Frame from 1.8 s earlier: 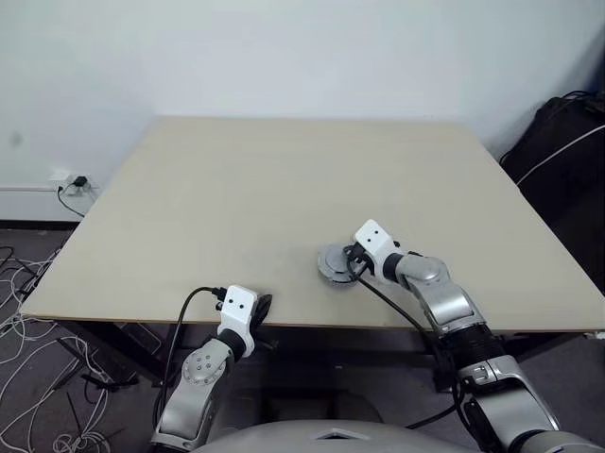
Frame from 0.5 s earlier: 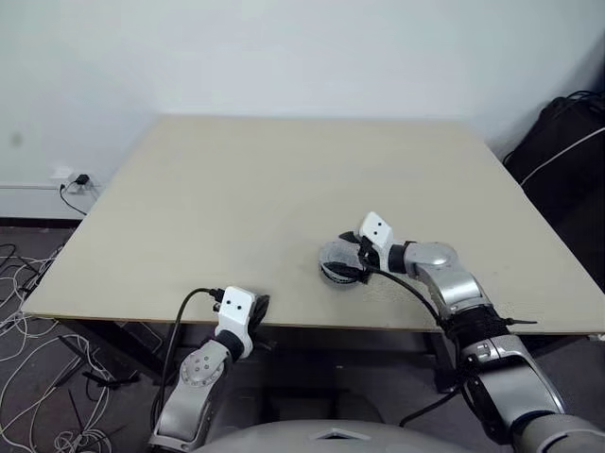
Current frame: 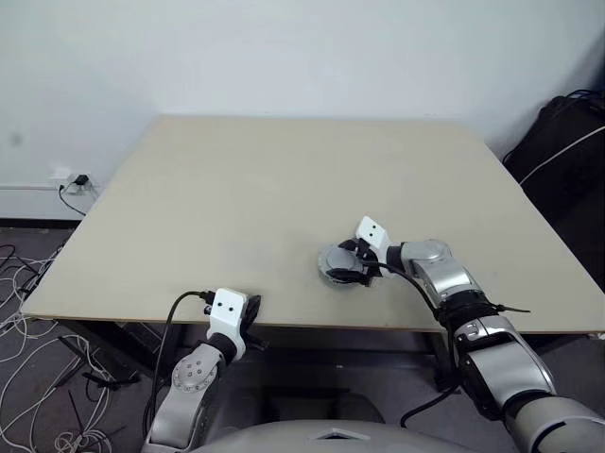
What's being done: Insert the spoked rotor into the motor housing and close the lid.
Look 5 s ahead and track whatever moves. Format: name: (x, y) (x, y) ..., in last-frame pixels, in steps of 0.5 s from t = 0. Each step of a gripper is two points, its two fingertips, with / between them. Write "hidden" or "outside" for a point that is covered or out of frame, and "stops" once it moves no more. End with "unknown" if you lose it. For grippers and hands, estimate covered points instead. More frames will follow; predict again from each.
left gripper: (259, 296)/(268, 346) (258, 295)/(267, 345) (259, 294)/(268, 345) (264, 267)/(272, 314) (271, 233)/(277, 274) (303, 245)/(301, 276) (320, 261)/(315, 284) (323, 260)/(321, 280) (329, 260)/(326, 281) (333, 261)/(329, 282) (334, 261)/(330, 283)
right gripper: (326, 273)/(337, 245) (325, 269)/(336, 245) (329, 271)/(337, 247) (327, 271)/(336, 246) (325, 271)/(335, 245) (324, 270)/(334, 245) (323, 270)/(335, 245) (323, 270)/(335, 245) (337, 275)/(352, 247) (368, 247)/(394, 232) (350, 252)/(360, 261)

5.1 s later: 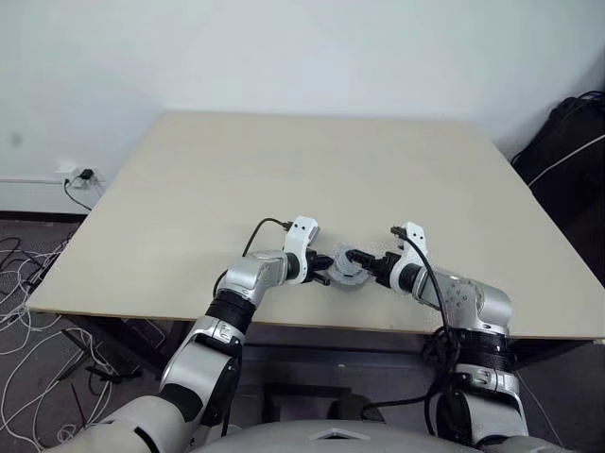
gray round lid: (349, 263) (346, 263) (340, 264) (339, 264) (337, 264) (335, 266) (327, 263) (303, 246) (288, 244) (278, 258) (274, 272)
gray motor housing: (349, 270) (346, 270) (340, 271) (339, 270) (337, 271) (335, 272) (327, 269) (303, 253) (288, 251) (278, 265) (274, 279)
left gripper: (335, 261)/(330, 283) (332, 260)/(327, 282) (323, 258)/(320, 280) (322, 258)/(319, 281) (321, 260)/(317, 282) (299, 244)/(300, 272) (268, 227)/(273, 259) (258, 249)/(255, 271) (254, 255)/(250, 276) (261, 256)/(261, 280) (272, 258)/(268, 281)
right gripper: (346, 253)/(354, 267) (344, 257)/(354, 272) (328, 259)/(337, 279) (334, 261)/(342, 277) (338, 264)/(344, 277) (337, 266)/(343, 280) (332, 263)/(338, 278) (310, 246)/(315, 262) (296, 244)/(301, 260) (284, 256)/(290, 273) (280, 269)/(288, 286)

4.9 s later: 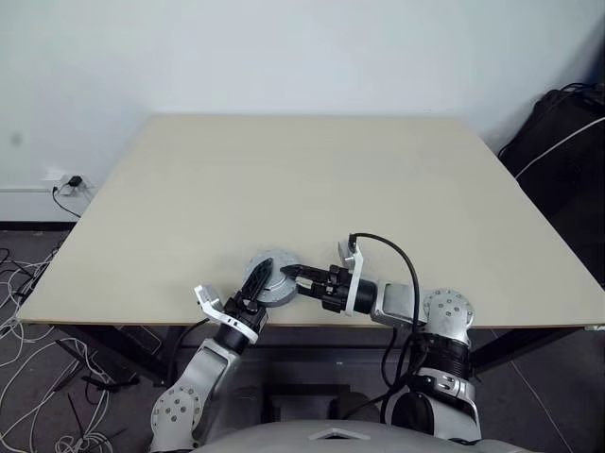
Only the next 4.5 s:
gray round lid: (274, 273) (275, 269) (246, 250) (250, 211) (256, 221) (250, 228) (247, 238) (253, 235) stops
gray motor housing: (274, 279) (275, 276) (247, 256) (251, 216) (256, 226) (250, 233) (248, 243) (254, 242) stops
left gripper: (271, 259)/(268, 282) (273, 258)/(269, 278) (245, 239)/(243, 259) (248, 203)/(246, 220) (255, 210)/(254, 230) (256, 218)/(251, 243) (207, 286)/(250, 286) (181, 280)/(224, 272) (185, 269)/(228, 267) (189, 267)/(232, 266)
right gripper: (280, 270)/(287, 286) (279, 267)/(288, 284) (303, 288)/(327, 275) (308, 279)/(336, 259) (309, 278)/(337, 258) (305, 282)/(334, 263) (320, 268)/(354, 260) (346, 256)/(382, 252) (347, 263)/(383, 260) (350, 264)/(386, 263)

